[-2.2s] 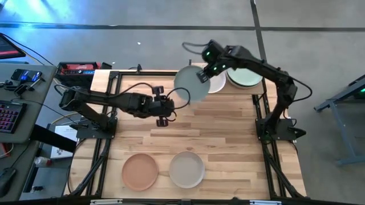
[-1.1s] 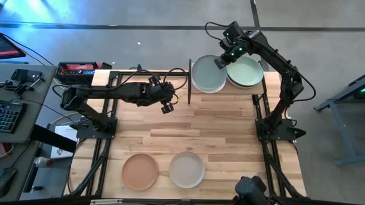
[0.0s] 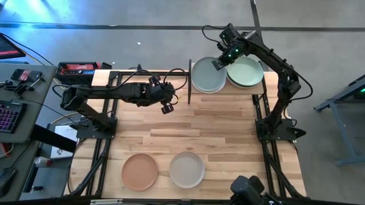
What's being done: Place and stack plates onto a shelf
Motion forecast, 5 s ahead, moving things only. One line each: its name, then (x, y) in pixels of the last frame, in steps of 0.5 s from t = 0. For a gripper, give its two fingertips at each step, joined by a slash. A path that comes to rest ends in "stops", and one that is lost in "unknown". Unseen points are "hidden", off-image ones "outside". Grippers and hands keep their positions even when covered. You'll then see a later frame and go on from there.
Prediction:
robot's left gripper: (169, 89)/(171, 93) (169, 89)/(171, 93) (169, 88)/(171, 92) (168, 87)/(170, 92) (168, 87)/(170, 92) (168, 88)/(170, 92) (168, 88)/(170, 92) (154, 106)/(156, 110) (146, 122)/(148, 126) (144, 132)/(145, 137) (154, 140)/(155, 144)
robot's right gripper: (221, 64)/(221, 64) (219, 65)/(221, 64) (215, 77)/(218, 75) (213, 83)/(216, 80) (213, 81)/(216, 79) (213, 77)/(216, 75) (212, 74)/(215, 72) (206, 87)/(208, 84) (203, 115)/(206, 113) (195, 143)/(198, 140) (200, 158)/(203, 156)

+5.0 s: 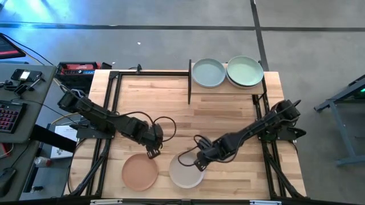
light gray plate: (187, 170) (187, 170) (188, 171) (188, 171) (192, 165) (193, 144) (200, 110) (207, 75) (215, 57) (211, 63) (209, 69)
robot's left gripper: (154, 141)/(156, 145) (156, 142)/(157, 146) (156, 142)/(157, 146) (156, 142)/(157, 146) (157, 140)/(158, 144) (159, 134)/(160, 138) (160, 124)/(162, 128) (160, 111)/(162, 115) (159, 104)/(161, 107) stops
robot's right gripper: (201, 159)/(203, 156) (196, 159)/(199, 157) (197, 160)/(200, 158) (199, 160)/(201, 159) (204, 156)/(204, 156) (205, 134)/(205, 134) (212, 100)/(212, 100) (223, 69)/(223, 69) (231, 52)/(231, 52) (224, 59)/(224, 59) (224, 63)/(224, 63)

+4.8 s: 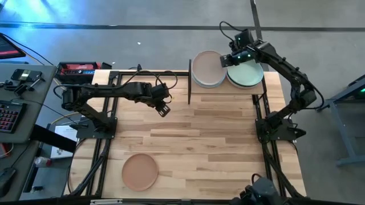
light gray plate: (209, 68) (209, 69) (209, 71) (209, 72) (209, 73) (209, 73) (209, 74) stops
robot's right gripper: (223, 62)/(223, 62) (222, 64)/(222, 64) (223, 64)/(223, 64) (222, 66)/(222, 66) (223, 65)/(223, 65) (223, 66)/(223, 66) (223, 67)/(223, 67) (222, 66)/(223, 66) (219, 64)/(222, 63) (216, 78)/(219, 76) (217, 83)/(220, 81)

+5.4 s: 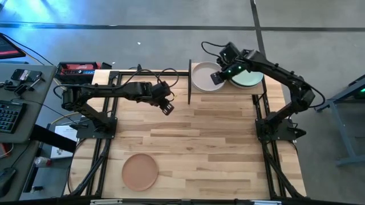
salmon pink plate: (140, 172) (140, 172) (140, 172) (140, 172) (140, 172) (140, 172) (141, 171) (144, 168) (155, 157) (172, 132) (182, 110)
robot's left gripper: (165, 101)/(168, 104) (166, 104)/(169, 107) (160, 129)/(163, 132) (145, 144)/(147, 148) (131, 149)/(133, 153) (132, 153)/(134, 157) (133, 153)/(135, 157) (136, 153)/(136, 153) (145, 146)/(145, 146) (162, 119)/(162, 119) (169, 98)/(169, 98)
robot's right gripper: (214, 81)/(217, 80) (206, 90)/(208, 89) (203, 103)/(205, 101) (202, 113)/(205, 112) (202, 115)/(205, 114) (202, 115)/(205, 114) (202, 115)/(205, 114) (202, 115)/(205, 113) (202, 115)/(205, 113) (202, 107)/(205, 106) (202, 96)/(205, 94)

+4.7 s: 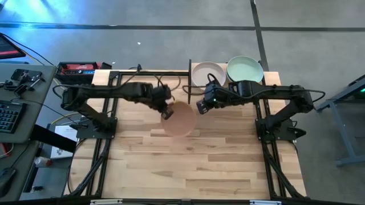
salmon pink plate: (179, 119) (184, 104) (185, 97) (189, 96) (190, 96) (193, 92) (201, 79) (208, 67) (210, 66) (209, 72) (209, 73)
robot's left gripper: (166, 108)/(166, 108) (171, 94)/(171, 94) (172, 88)/(172, 88) (176, 85)/(176, 85) (176, 85)/(177, 85) (178, 84)/(180, 86) (174, 77)/(176, 80) (173, 77)/(176, 79) stops
robot's right gripper: (202, 102)/(206, 101) (201, 93)/(204, 92) (201, 92)/(204, 90) (201, 92)/(203, 90) (202, 92)/(202, 92) (204, 92)/(204, 92) (211, 84)/(211, 84) (219, 62)/(219, 62) (221, 63)/(221, 63) (220, 67)/(221, 66) (219, 67)/(223, 66)

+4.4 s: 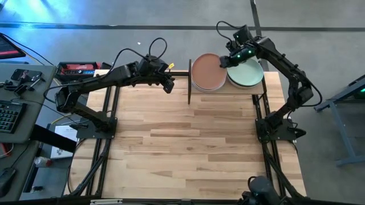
robot's left gripper: (171, 76)/(174, 79) (171, 77)/(174, 79) (170, 78)/(173, 80) (170, 78)/(173, 80) (170, 80)/(173, 83) (169, 81)/(172, 84) (169, 85)/(171, 87) (168, 102)/(169, 106) (158, 114)/(157, 119) (143, 117)/(141, 122) (140, 119)/(139, 123)
robot's right gripper: (220, 66)/(220, 66) (219, 67)/(222, 66) (222, 70)/(226, 69) (222, 71)/(225, 70) (220, 78)/(224, 76) (217, 81)/(221, 80) (214, 78)/(218, 76) (210, 86)/(212, 83) (207, 101)/(208, 98) (213, 93)/(213, 88) (213, 88)/(213, 82)

